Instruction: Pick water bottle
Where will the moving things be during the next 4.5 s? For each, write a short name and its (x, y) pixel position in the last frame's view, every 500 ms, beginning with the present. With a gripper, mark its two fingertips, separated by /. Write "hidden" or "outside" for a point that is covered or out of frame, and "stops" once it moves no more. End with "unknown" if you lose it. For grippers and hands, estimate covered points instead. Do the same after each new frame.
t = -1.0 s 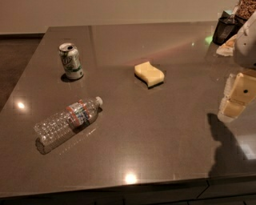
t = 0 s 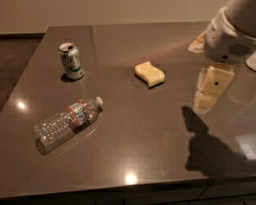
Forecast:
clear plastic water bottle: (68, 121) (68, 121) (68, 121) (68, 121) (68, 121) (68, 121) (68, 120) (69, 118) (71, 113) (71, 95)
robot gripper: (199, 112)/(200, 89) (168, 110)/(167, 87) (137, 113)/(134, 90) (111, 122)/(106, 99) (98, 130)/(90, 106) (91, 134)/(82, 111) (88, 133)/(79, 113) (86, 129)/(78, 112) (86, 119)/(79, 106) (89, 101)/(82, 88)

